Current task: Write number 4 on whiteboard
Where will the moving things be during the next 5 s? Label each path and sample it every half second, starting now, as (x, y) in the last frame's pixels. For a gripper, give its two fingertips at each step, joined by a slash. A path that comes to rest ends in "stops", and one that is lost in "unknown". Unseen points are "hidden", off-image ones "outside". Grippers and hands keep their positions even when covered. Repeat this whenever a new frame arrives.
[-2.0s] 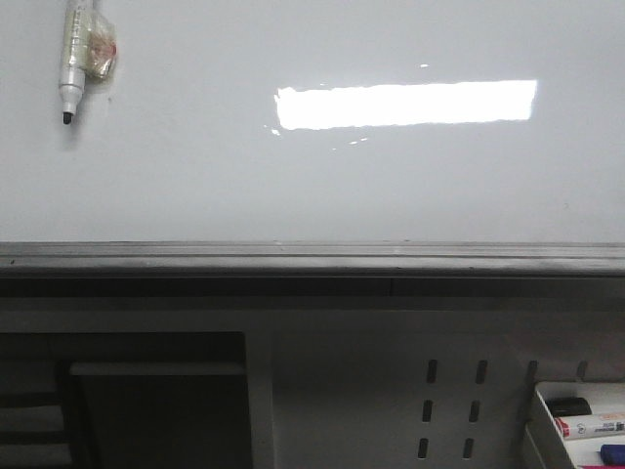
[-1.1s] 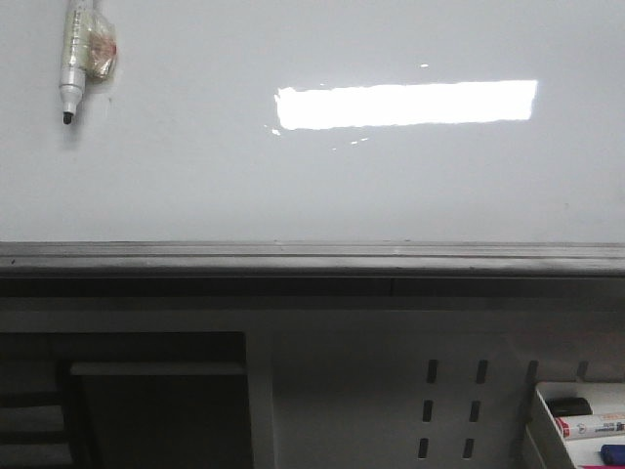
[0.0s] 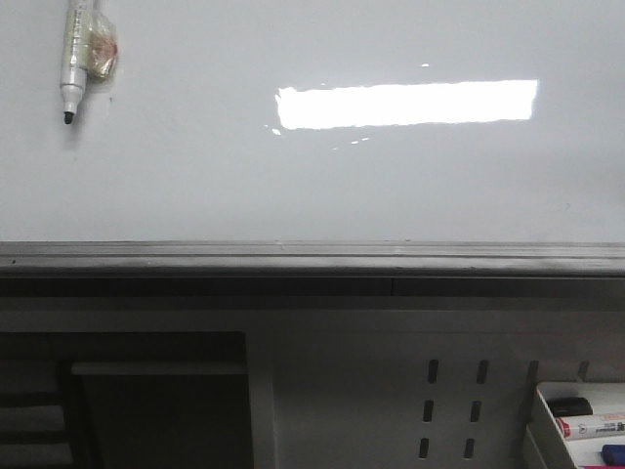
white marker with taped red magnet: (80, 47) (80, 47) (80, 47) (80, 47) (80, 47) (80, 47) (80, 47) (86, 48) (102, 53) (106, 90) (200, 37)
left gripper: outside outside outside outside outside outside (102, 90)/(35, 96) (122, 84)/(57, 89) (107, 88)/(68, 78) (70, 135)/(54, 103) (166, 84)/(146, 51)

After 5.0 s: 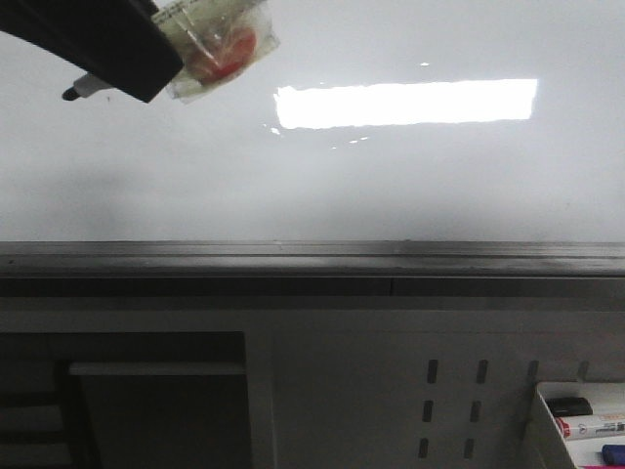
white marker with taped red magnet: (200, 37) (219, 22) (220, 21) (242, 14) (283, 0) hidden (467, 23) (377, 7) (330, 80) (398, 71) (382, 109)
left gripper: (166, 84)/(146, 51) (179, 69)/(159, 37) (179, 68)/(160, 36) (163, 50)/(135, 24) (129, 15)/(83, 0) outside outside outside outside outside outside
right gripper: outside outside (256, 7)/(278, 0) (256, 10)/(276, 0) outside outside (470, 18)/(505, 21) (391, 1)/(415, 1) (318, 75)/(349, 81) (389, 62)/(424, 69) (372, 99)/(407, 103)

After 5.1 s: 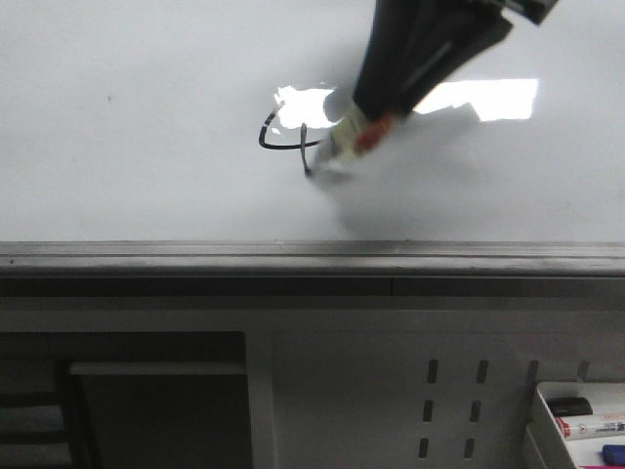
white marker with taped red magnet: (375, 119) (386, 0) (380, 12) (363, 16) (364, 15) (366, 15) (303, 38) (125, 60) (32, 70) (24, 80) (15, 88)
left gripper: outside outside (66, 55)/(93, 10) (210, 104)/(216, 52) (303, 127)/(294, 73) (298, 109)/(288, 61) (236, 120)/(226, 74) (89, 127)/(74, 90) (29, 135)/(15, 78) outside outside
right gripper: (364, 108)/(398, 112) outside (400, 10)/(426, 0) (400, 10)/(426, 0) (402, 10)/(427, 0) (404, 10)/(429, 0) outside outside outside outside outside

